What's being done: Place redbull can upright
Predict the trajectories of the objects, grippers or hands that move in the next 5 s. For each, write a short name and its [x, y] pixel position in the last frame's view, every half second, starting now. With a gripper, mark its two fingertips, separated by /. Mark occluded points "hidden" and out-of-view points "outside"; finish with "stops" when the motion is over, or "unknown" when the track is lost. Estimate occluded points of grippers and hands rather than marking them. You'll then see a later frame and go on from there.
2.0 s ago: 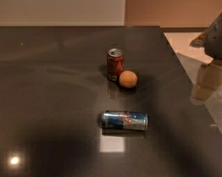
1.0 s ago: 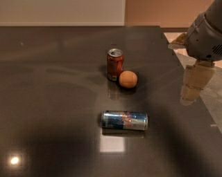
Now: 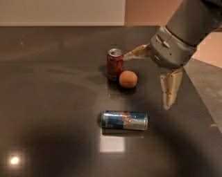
robot gripper: [124, 58]/[166, 108] [111, 66]/[163, 106] [101, 78]/[163, 104] [98, 87]/[161, 100] [97, 87]/[160, 99] [90, 94]/[150, 92] [86, 103]/[140, 86] [96, 114]/[138, 83] [110, 125]/[142, 84] [124, 135]/[149, 88] [134, 143]/[154, 93]

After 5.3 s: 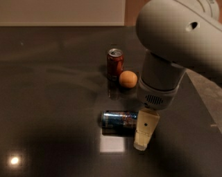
blue and silver Red Bull can: [125, 121] [125, 121] [125, 121] [125, 121] [122, 118] [118, 113] [113, 107] [109, 99] [110, 93] [108, 91] [106, 88]
robot gripper: [140, 148]/[158, 96] [138, 148]/[155, 97] [135, 149]/[152, 99] [135, 139]/[142, 109] [133, 132]/[138, 112] [128, 127]/[136, 110] [120, 122]/[133, 108] [111, 113]/[129, 106] [105, 105]/[127, 104] [101, 100]/[123, 103] [97, 96]/[120, 102]

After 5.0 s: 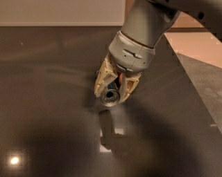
blue and silver Red Bull can: [106, 88] [106, 87] [109, 85] [113, 88] [120, 95] [119, 95] [121, 94] [122, 99] [124, 104] [125, 111] [127, 120]
robot gripper: [97, 96]/[120, 102] [93, 93]/[117, 101] [91, 88]/[115, 101] [94, 87]/[116, 106] [100, 91]/[116, 115] [99, 90]/[115, 115] [102, 87]/[116, 113] [106, 89]/[118, 115] [110, 91]/[120, 118] [114, 95]/[122, 122] [119, 101]/[126, 129]

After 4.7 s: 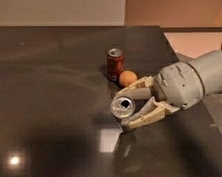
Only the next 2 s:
blue and silver Red Bull can: [126, 114] [128, 122] [132, 129] [135, 127] [135, 124]
robot gripper: [116, 97]/[123, 125] [120, 103]/[127, 131] [125, 110]/[131, 136] [128, 105]/[136, 141] [127, 94]/[144, 157]

